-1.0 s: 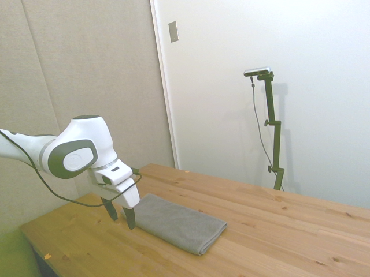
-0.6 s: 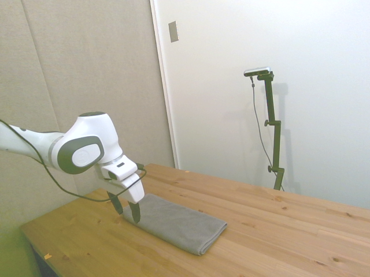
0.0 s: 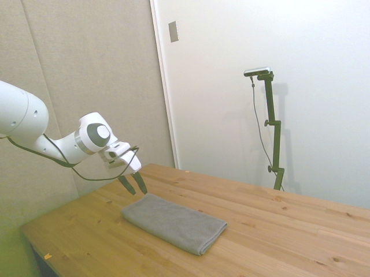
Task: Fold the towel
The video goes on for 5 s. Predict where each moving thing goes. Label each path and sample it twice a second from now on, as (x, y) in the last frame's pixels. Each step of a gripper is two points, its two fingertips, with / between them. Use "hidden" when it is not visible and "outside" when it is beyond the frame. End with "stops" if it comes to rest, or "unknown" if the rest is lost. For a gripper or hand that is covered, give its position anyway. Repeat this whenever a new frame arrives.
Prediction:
gray towel: (175, 223) (175, 223) (175, 223) (175, 223) (175, 223) (175, 223) (175, 223) (175, 222) (176, 218) (183, 219) (189, 221)
gripper: (146, 192)/(136, 192) (134, 196)/(127, 200) (139, 197)/(132, 201) (144, 198)/(136, 202) (147, 198)/(139, 202) (148, 200)/(142, 203) (147, 203)/(144, 204) (149, 197)/(149, 197) (159, 187)/(159, 187) (179, 187)/(179, 187) (189, 187)/(189, 187)

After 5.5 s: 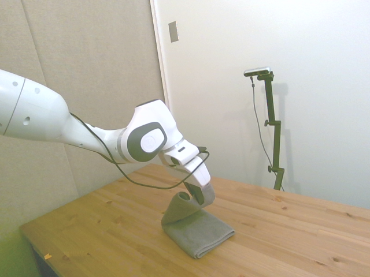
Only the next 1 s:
gray towel: (195, 223) (201, 229) (202, 230)
gripper: (203, 203)/(202, 203) (215, 208)/(215, 208) (202, 207)/(193, 202)

